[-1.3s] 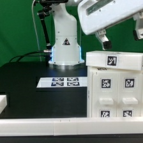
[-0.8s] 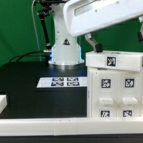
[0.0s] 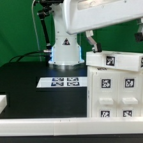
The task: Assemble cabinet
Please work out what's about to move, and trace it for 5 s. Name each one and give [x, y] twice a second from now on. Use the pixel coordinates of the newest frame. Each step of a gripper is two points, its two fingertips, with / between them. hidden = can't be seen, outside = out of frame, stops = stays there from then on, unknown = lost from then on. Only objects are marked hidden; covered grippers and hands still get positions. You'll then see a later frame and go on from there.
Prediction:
gripper: [101, 51]/[137, 43] [106, 53]/[134, 45] [106, 61]/[129, 54] [111, 63]/[134, 56] [109, 62]/[128, 58] [103, 63]/[128, 58] [103, 63]/[129, 59] [104, 62]/[126, 58] [106, 61]/[121, 58] [112, 59]/[116, 59] [116, 59]/[111, 61]

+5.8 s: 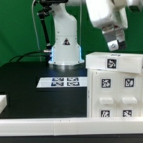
white cabinet top: [116, 62] [116, 62] [116, 62] [116, 62] [116, 62] [116, 62] [116, 62] [116, 62] [116, 62] [112, 63] [113, 63]
white cabinet body with doors: [116, 95] [116, 95] [116, 95] [116, 95] [116, 95] [116, 95] [116, 95] [116, 95] [116, 95] [112, 95] [112, 95]
gripper: [122, 50]/[115, 51] [125, 44]/[122, 41] [111, 47]/[129, 39] [102, 48]/[138, 38] [102, 50]/[140, 40] [102, 52]/[136, 44] [110, 53]/[133, 47] [109, 59]/[128, 53] [103, 65]/[124, 59] [105, 64]/[121, 60] [100, 64]/[123, 60]

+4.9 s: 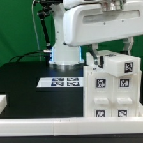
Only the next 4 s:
white cabinet top: [113, 63] [113, 63] [113, 63] [115, 62] stops
white cabinet body with doors: [112, 95] [114, 95] [116, 95] [116, 95] [116, 95] [116, 95] [115, 95] stops
gripper: [102, 64]/[123, 60] [101, 63]/[126, 60] [103, 63]/[128, 61] [104, 62]/[123, 61] [109, 61]/[120, 62] [113, 61]/[116, 63] [112, 60]/[115, 63] [114, 50]/[120, 49] [115, 47]/[123, 44]

